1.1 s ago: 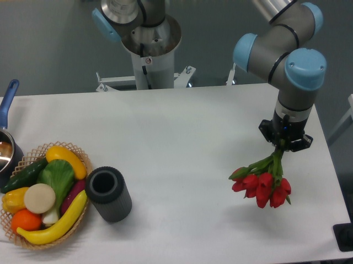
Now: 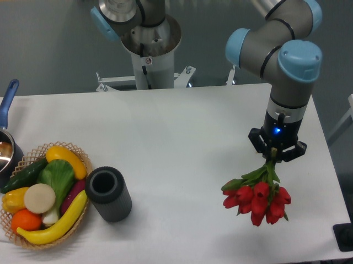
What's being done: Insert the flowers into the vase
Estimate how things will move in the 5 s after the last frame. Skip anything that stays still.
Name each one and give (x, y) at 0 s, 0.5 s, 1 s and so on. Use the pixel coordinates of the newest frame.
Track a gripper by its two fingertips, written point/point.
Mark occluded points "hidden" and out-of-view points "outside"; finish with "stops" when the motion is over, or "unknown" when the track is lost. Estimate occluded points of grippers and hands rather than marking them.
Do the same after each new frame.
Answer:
red tulip bouquet: (259, 194) (247, 199) (209, 202) (133, 185) (69, 167) (50, 169) (51, 169) (54, 169) (57, 167) (64, 167) (80, 167)
gripper: (269, 165)/(269, 165) (246, 176)/(246, 176) (205, 191)/(205, 191) (140, 192)/(140, 192) (88, 180)/(88, 180) (69, 183)/(69, 183) (73, 184)/(73, 184) (76, 185)/(75, 185) (79, 181)/(78, 179) (85, 183)/(84, 180) (98, 185)/(91, 173)

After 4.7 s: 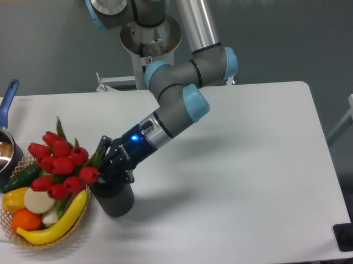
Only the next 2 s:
red tulip bouquet: (67, 168) (90, 166) (95, 167) (90, 167) (90, 167)
gripper: (90, 184)/(87, 177) (105, 183)/(96, 169) (120, 175)/(107, 157) (149, 166)/(126, 141) (201, 155)/(171, 135)

